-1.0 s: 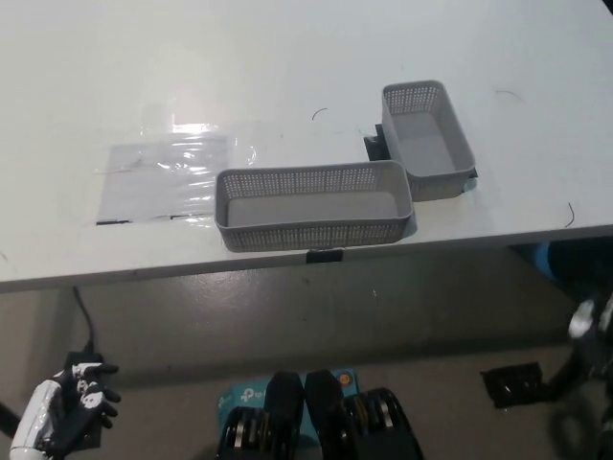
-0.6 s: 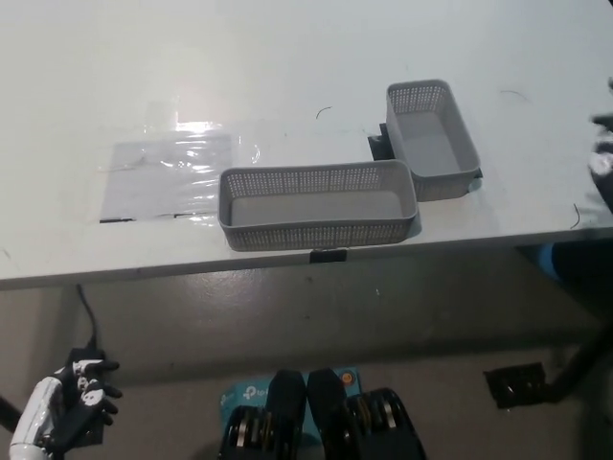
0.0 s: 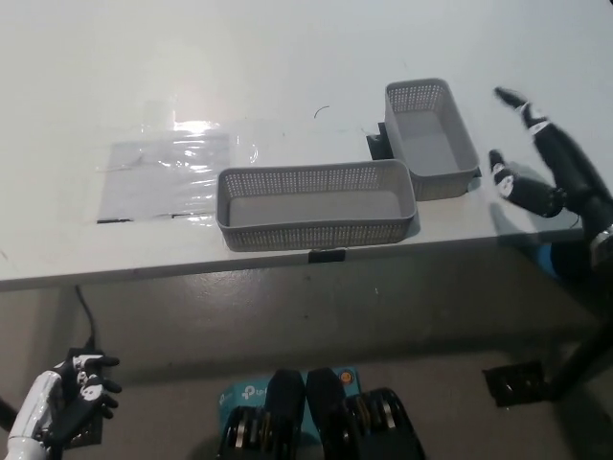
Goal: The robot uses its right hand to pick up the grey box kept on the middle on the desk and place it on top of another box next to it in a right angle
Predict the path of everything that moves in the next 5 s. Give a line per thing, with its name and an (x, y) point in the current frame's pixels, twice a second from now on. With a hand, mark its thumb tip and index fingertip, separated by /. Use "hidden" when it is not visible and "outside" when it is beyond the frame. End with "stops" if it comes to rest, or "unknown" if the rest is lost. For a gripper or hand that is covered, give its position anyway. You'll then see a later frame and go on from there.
small grey perforated basket: (430, 139) (430, 139) (430, 139) (428, 138) (427, 133) (439, 129) (460, 132) (457, 137) (456, 140) (456, 115) (449, 27)
left robot hand: (93, 369)/(119, 361) (93, 369)/(119, 361) (95, 362)/(121, 356) (97, 352)/(122, 348) (101, 346)/(127, 344) (109, 344)/(135, 341) (115, 346)/(142, 343) (120, 364)/(148, 361) (119, 369)/(149, 367) (116, 378)/(147, 377) (114, 378)/(145, 377)
right robot hand: (493, 151)/(495, 90) (458, 163)/(443, 108) (450, 172)/(427, 120) (445, 197)/(418, 150) (428, 197)/(401, 158) (426, 182)/(403, 154) (422, 182)/(408, 159) (420, 182)/(406, 159) (420, 172)/(413, 156) (420, 146)/(411, 130) (415, 66)/(406, 49)

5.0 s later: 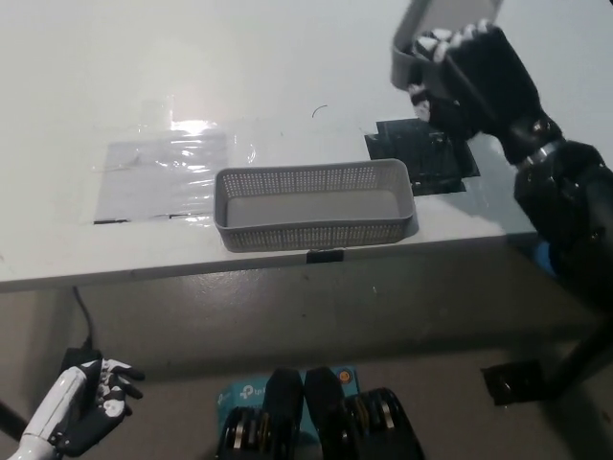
small grey perforated basket: (449, 27) (346, 65) (335, 125) (337, 162) (342, 179) (350, 178) (337, 178) (331, 183) stops
left robot hand: (114, 378)/(145, 377) (118, 378)/(148, 374) (123, 375)/(153, 374) (127, 371)/(157, 370) (132, 370)/(160, 367) (134, 371)/(162, 372) (133, 375)/(162, 375) (132, 385)/(160, 386) (130, 399)/(159, 401) (130, 406)/(160, 408) (131, 407)/(159, 409)
right robot hand: (415, 66)/(406, 49) (328, 95)/(317, 78) (321, 145)/(310, 133) (320, 185)/(310, 174) (319, 221)/(309, 210) (327, 225)/(311, 209) (319, 234)/(295, 200) (320, 256)/(288, 200) (327, 256)/(290, 187) (333, 242)/(292, 158) (428, 255)/(402, 157)

